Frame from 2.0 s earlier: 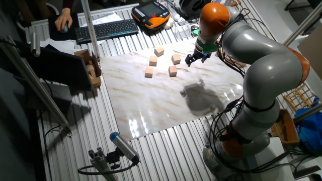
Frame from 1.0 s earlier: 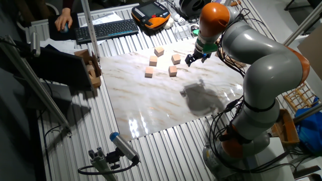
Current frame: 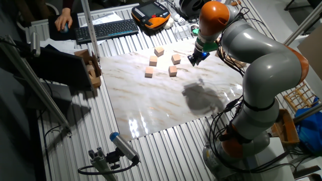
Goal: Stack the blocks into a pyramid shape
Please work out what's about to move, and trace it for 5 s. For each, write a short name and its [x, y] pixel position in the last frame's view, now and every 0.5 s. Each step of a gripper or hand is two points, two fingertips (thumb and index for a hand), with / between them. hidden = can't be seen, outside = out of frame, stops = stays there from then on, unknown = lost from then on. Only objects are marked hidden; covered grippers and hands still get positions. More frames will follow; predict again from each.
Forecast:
gripper: [192, 65]/[196, 64] [194, 65]/[194, 65] [194, 65]/[194, 65] [194, 65]/[194, 65] [193, 66]/[193, 66] [192, 66]/[192, 66] [191, 67]/[191, 67] [190, 67]/[190, 67] [189, 67]/[189, 67] [188, 66]/[188, 66] [185, 67]/[185, 67]

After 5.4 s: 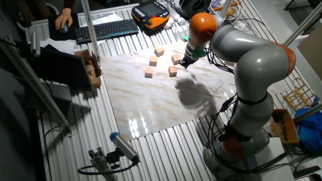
gripper: [185, 68]/[185, 68] [183, 68]/[183, 68] [182, 69]/[182, 69] [181, 70]/[181, 70] [181, 70]/[181, 70] [180, 69]/[180, 69] [180, 69]/[180, 69] [178, 69]/[178, 69] [172, 68]/[172, 68] [167, 68]/[167, 68] [167, 67]/[167, 67]

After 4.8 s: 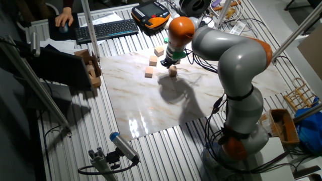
human hand: [69, 26]/[63, 26] [69, 20]/[64, 20] outside outside outside outside outside outside outside outside outside
gripper: [167, 68]/[167, 68] [167, 67]/[167, 67] [165, 68]/[171, 66] [165, 68]/[174, 65] [165, 67]/[174, 65] [165, 66]/[175, 64] [169, 67]/[176, 65] [169, 68]/[176, 66] [169, 69]/[178, 67] [169, 70]/[178, 68] [169, 71]/[178, 70]

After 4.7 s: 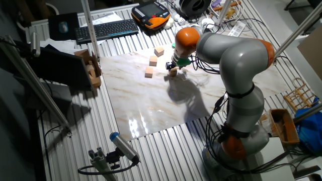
wooden cube block: [173, 71] [173, 71] [173, 71] [170, 71] [168, 71] [166, 71] [165, 71] [163, 72] stops
gripper: [169, 70]/[178, 69] [168, 71]/[178, 70] [169, 72]/[175, 71] [167, 72]/[173, 71] [163, 72]/[170, 71] [162, 72]/[168, 70] [161, 72]/[167, 71] [160, 72]/[166, 71] stops

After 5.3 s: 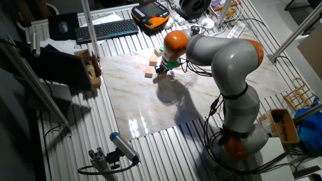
gripper: [159, 73]/[165, 72] [159, 74]/[165, 71] [159, 73]/[165, 71] [158, 72]/[164, 71] [157, 72]/[163, 70] [157, 72]/[163, 70] [157, 72]/[163, 70] [156, 72]/[162, 70] [155, 72]/[164, 70] [155, 70]/[164, 68] [150, 68]/[159, 66]

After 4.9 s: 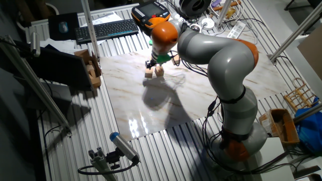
gripper: [151, 68]/[161, 66] [146, 71]/[156, 68] [147, 70]/[155, 69] [148, 70]/[155, 70] [147, 70]/[154, 72] [146, 71]/[154, 72] stops

